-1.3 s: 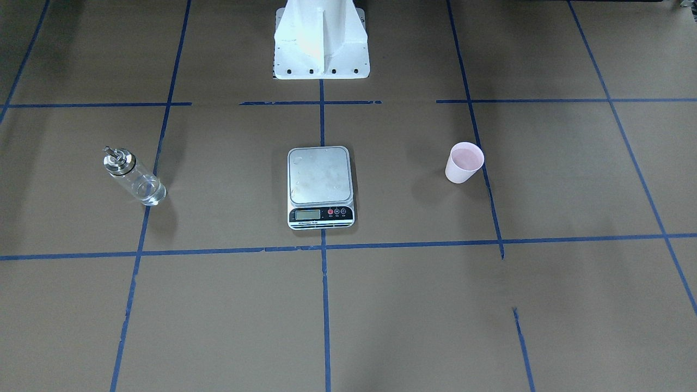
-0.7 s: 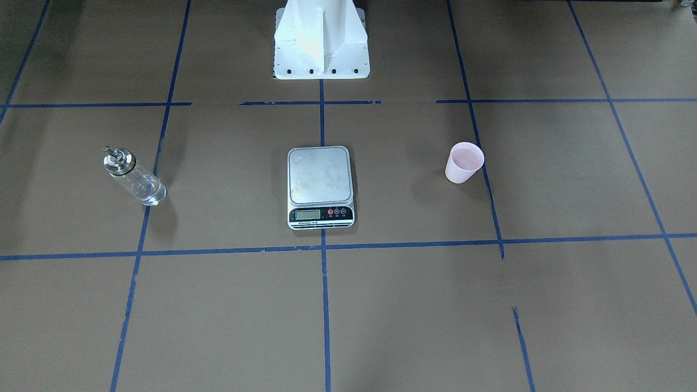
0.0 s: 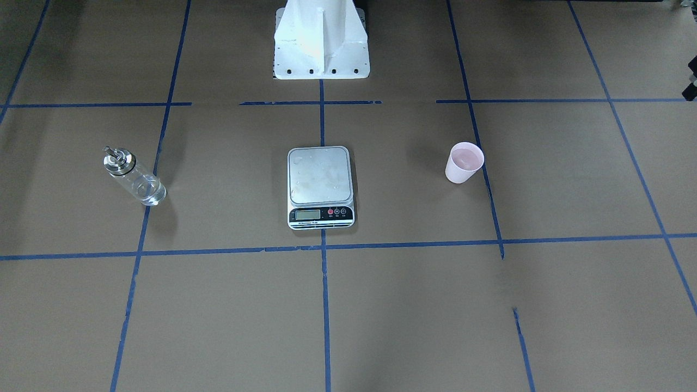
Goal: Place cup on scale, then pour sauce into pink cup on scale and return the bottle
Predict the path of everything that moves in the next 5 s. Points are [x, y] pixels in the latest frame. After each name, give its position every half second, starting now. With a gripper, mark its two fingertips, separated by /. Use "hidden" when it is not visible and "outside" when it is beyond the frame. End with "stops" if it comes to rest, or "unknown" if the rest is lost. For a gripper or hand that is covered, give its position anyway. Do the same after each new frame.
pink cup: [464, 162] [464, 162] [464, 162] [464, 162] [464, 162] [464, 162] [464, 162] [464, 162] [464, 162] [462, 159] [456, 149]
robot's left gripper: outside/[687, 97] [655, 113]/[603, 101] [558, 125]/[513, 117] [517, 143]/[475, 138] [514, 142]/[474, 144] [505, 151]/[468, 154] [500, 154]/[464, 156] [497, 156]/[464, 158] [489, 159]/[470, 161] [484, 159]/[471, 160] [473, 152]/[472, 152]

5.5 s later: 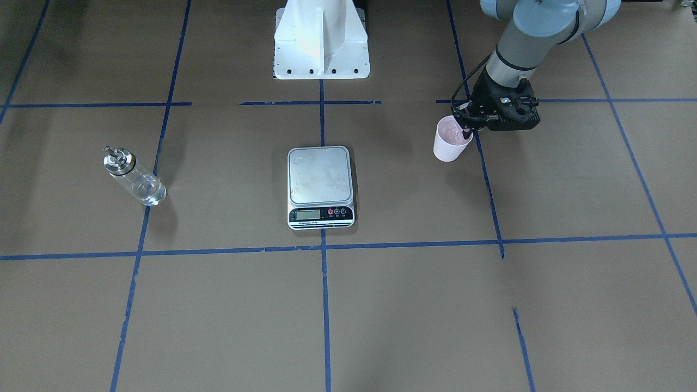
pink cup: [451, 139] [407, 138] [370, 140] [344, 150] [319, 159] stops
robot's left gripper: [466, 137]/[464, 137] [430, 127]/[428, 128] [367, 140]/[366, 141] [334, 148]/[332, 148] [328, 156]/[326, 156] [331, 158]/[329, 158] [336, 157]/[328, 159] [347, 142]/[313, 152] [371, 127]/[329, 136] [428, 130]/[381, 135] [523, 144]/[471, 144]
robot's right gripper: outside outside outside outside outside outside outside outside outside [30, 62]/outside [120, 86]/[76, 88]

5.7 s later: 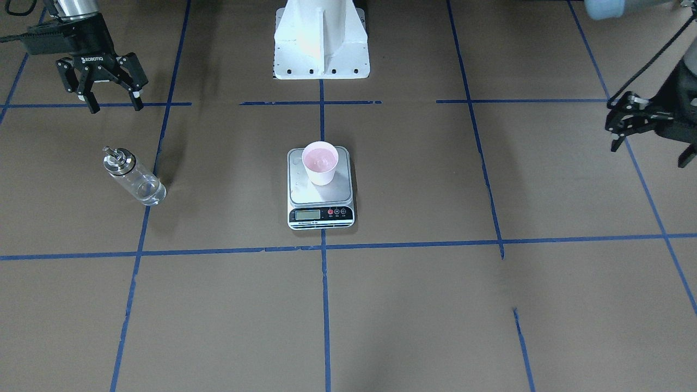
clear glass bottle with metal spout: [135, 177] [135, 177] [135, 177] [135, 177] [135, 177] [135, 177] [136, 177] [137, 177] [139, 176] [142, 172] [157, 167]
robot's left gripper: [679, 163]/[617, 148] outside/[679, 154] outside/[689, 162] stops
robot's right gripper: [139, 110]/[98, 112] [131, 132]/[90, 134] [138, 147]/[98, 151] [151, 159]/[112, 164] [161, 163]/[121, 168] [159, 171]/[118, 175] [157, 178]/[115, 182] [161, 184]/[119, 188] [157, 193]/[126, 195] [162, 188]/[131, 192] [176, 184]/[142, 189]

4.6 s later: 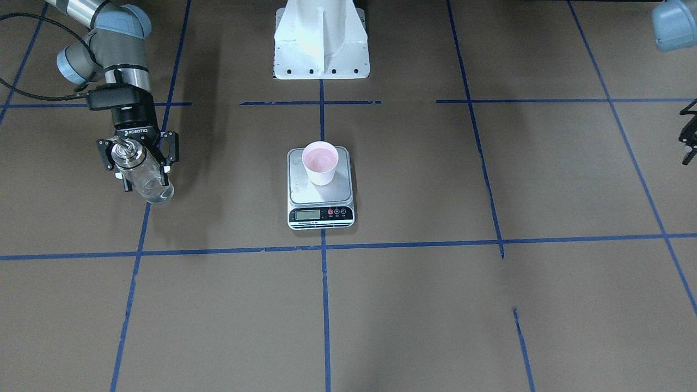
clear glass bottle with metal spout: [143, 171] [161, 166] [176, 163] [183, 165] [190, 166] [201, 168] [212, 170] [223, 173] [228, 173] [231, 172] [234, 171]
robot's left gripper: outside/[690, 161] outside/[692, 161] outside/[696, 161] outside outside outside outside outside stops
robot's right gripper: [164, 187]/[132, 192] [184, 182]/[150, 188] [200, 183]/[165, 187] [197, 191]/[162, 189] [203, 188]/[173, 182] [214, 193]/[187, 185] [227, 197]/[206, 189] [229, 195]/[215, 185] [232, 193]/[221, 181] [232, 193]/[224, 181] [234, 191]/[229, 178]

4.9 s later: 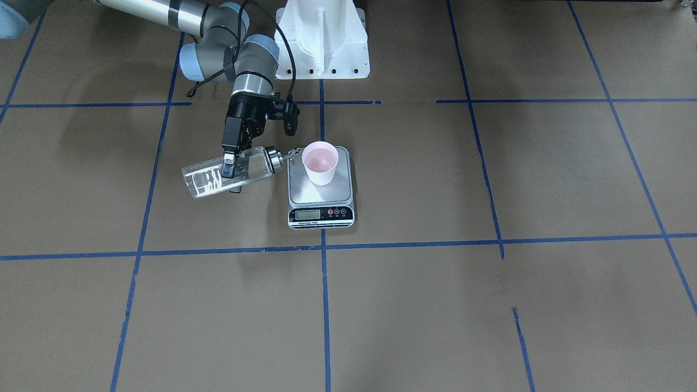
clear glass bottle with metal spout: [233, 172] [236, 167] [239, 162] [241, 159] [241, 160] [241, 162] [245, 163] [248, 163] [221, 161] [194, 159] [167, 165]
robot's right gripper: [234, 192]/[228, 179] [234, 186]/[232, 172] [237, 182]/[238, 167] [236, 181]/[239, 165] [236, 181]/[238, 165] [239, 183]/[237, 167] [246, 184]/[238, 169] [257, 182]/[239, 170] [244, 173]/[216, 164] [215, 178]/[181, 174] [171, 184]/[136, 185]

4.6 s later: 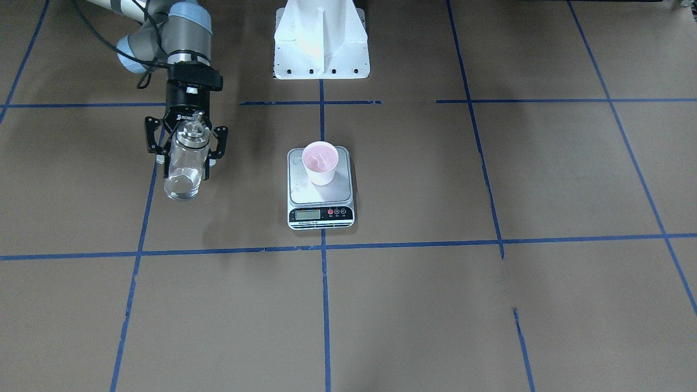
clear glass bottle with metal spout: [187, 159] [161, 166] [134, 174] [120, 181] [119, 187] [120, 190] [123, 189] [126, 188] [128, 188] stops
robot's right gripper: [205, 180]/[170, 178] [162, 188]/[127, 188] [139, 197]/[108, 196] [130, 206]/[101, 204] [136, 210]/[107, 207] [145, 206]/[116, 204] [143, 206]/[113, 203] [142, 206]/[113, 204] [144, 206]/[115, 203] [148, 204]/[114, 201] [154, 200]/[112, 197]

